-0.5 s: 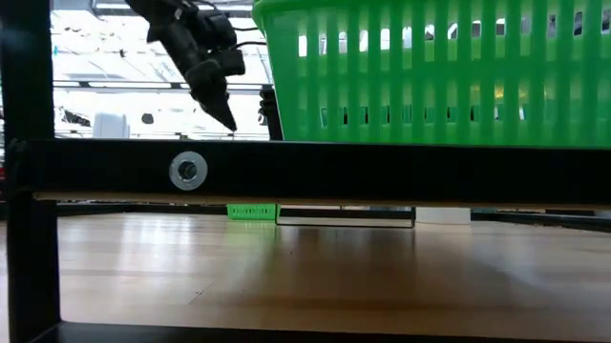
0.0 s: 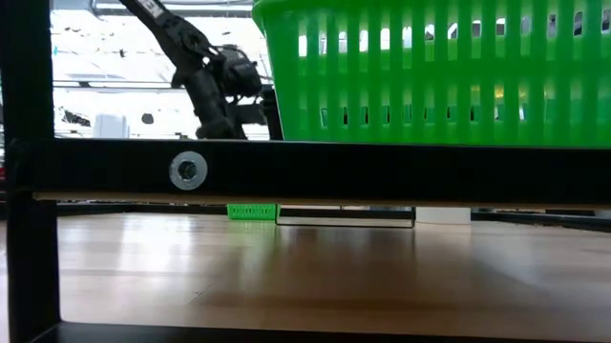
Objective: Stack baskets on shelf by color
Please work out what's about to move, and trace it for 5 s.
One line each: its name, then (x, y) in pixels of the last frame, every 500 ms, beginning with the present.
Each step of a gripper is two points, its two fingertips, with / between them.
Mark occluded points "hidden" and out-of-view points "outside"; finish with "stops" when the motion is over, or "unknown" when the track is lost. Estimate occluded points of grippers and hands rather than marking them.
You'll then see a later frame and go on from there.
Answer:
green slotted plastic basket: (252, 203) (237, 137) (223, 71) (208, 6) hidden hidden hidden hidden hidden (425, 29) (437, 38)
robot's left gripper: (246, 180)/(243, 180) (220, 201)/(220, 201) (194, 106)/(194, 106) outside outside outside outside outside (304, 66)/(304, 66) (325, 64)/(325, 64) (327, 46)/(327, 46)
robot's right gripper: (442, 12)/(443, 15) (443, 14)/(444, 17) outside/(458, 0) outside outside outside outside outside outside outside outside

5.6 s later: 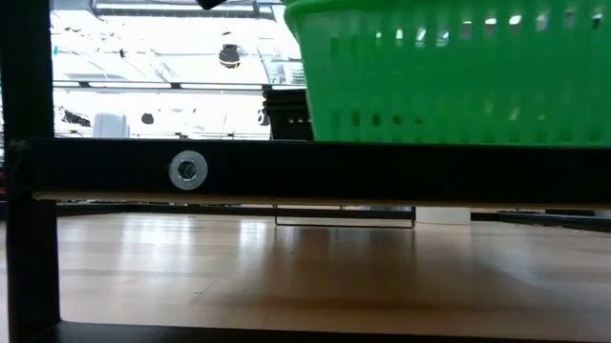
green slotted plastic basket: (451, 50) (464, 65) stops
robot's left gripper: (375, 27)/(342, 44) outside outside outside outside (70, 7)/(67, 5) (72, 34)/(69, 33) stops
robot's right gripper: outside outside outside outside outside (575, 27)/(551, 44) (568, 54)/(545, 67) stops

